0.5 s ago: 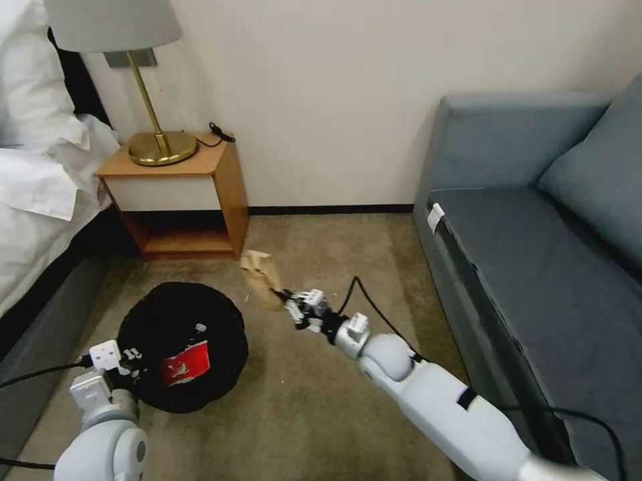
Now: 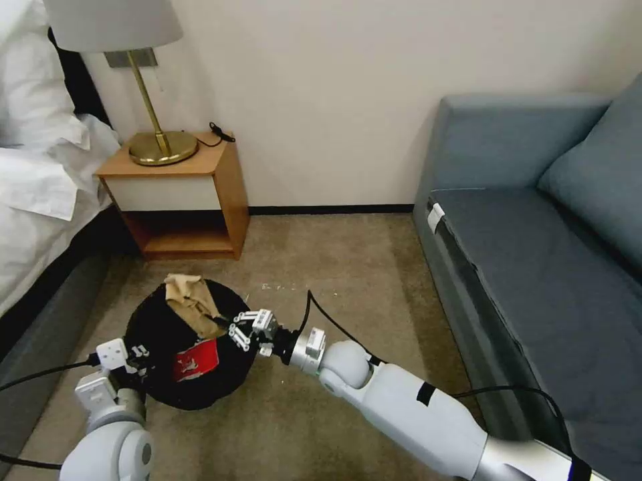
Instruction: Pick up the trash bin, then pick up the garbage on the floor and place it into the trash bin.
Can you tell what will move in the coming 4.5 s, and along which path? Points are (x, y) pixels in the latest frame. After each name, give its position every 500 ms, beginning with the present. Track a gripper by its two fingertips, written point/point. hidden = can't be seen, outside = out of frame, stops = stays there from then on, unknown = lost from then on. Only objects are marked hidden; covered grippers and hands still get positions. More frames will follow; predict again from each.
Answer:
trash bin with black liner: (189, 344) (184, 336) (179, 327) (177, 343) (176, 365) (174, 386) (155, 403) (128, 417) (122, 415) (121, 416)
crumpled brown paper: (195, 306) (198, 320) (202, 335) (196, 356) (188, 378) (179, 400) (156, 417) (123, 430) hidden hidden
red wrapper: (197, 360) (197, 346) (198, 332) (195, 348) (192, 371) (188, 394) hidden (129, 419) (140, 419) hidden
robot's left gripper: (134, 337)/(136, 336) (140, 334)/(141, 333) (127, 330)/(128, 329) (135, 360)/(136, 358) (143, 382)/(144, 380) (122, 367)/(130, 357) (101, 396)/(131, 361) (34, 383)/(90, 339) (84, 298)/(146, 286) (142, 290)/(192, 280)
robot's right gripper: (211, 314)/(211, 314) (209, 328)/(202, 339) (249, 270)/(222, 299) (369, 245)/(326, 263) (385, 261)/(340, 279) (386, 267)/(340, 284) (386, 271)/(338, 290) (382, 272)/(334, 292) (441, 275)/(388, 283) (490, 294)/(431, 294)

